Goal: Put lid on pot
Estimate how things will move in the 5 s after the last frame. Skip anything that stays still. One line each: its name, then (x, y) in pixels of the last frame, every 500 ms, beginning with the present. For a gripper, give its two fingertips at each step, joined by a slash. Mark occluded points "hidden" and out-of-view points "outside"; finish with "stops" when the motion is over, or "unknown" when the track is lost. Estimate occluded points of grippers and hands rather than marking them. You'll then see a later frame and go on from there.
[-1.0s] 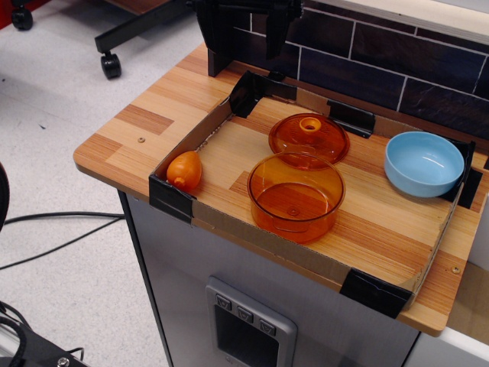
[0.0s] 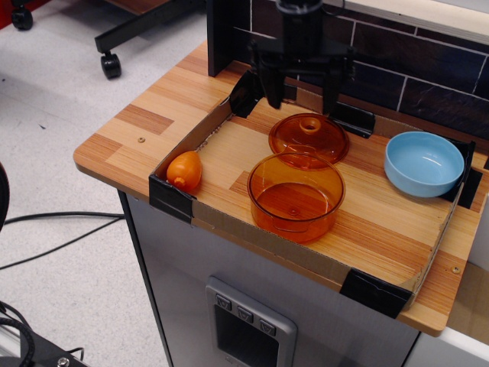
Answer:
orange transparent lid: (309, 140) (309, 140) (309, 140) (312, 139) (316, 132) (330, 102) (309, 125) (293, 159) (290, 176) (297, 182) (299, 190)
black robot gripper: (275, 108)/(328, 115) (290, 135)/(342, 141) (291, 131)/(342, 137) (299, 128)/(331, 132) (305, 120)/(333, 125) (316, 88)/(347, 91) (293, 107)/(325, 111) (278, 143)/(308, 148) (275, 160)/(304, 167) (282, 166)/(310, 174) (284, 173)/(313, 182)

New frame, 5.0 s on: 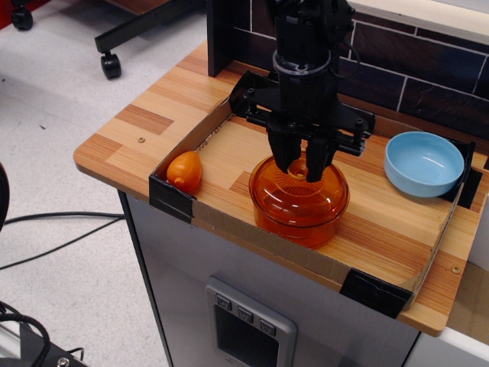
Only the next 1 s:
black robot gripper: (284, 173)/(313, 182) (277, 147)/(318, 156) (269, 97)/(331, 106)

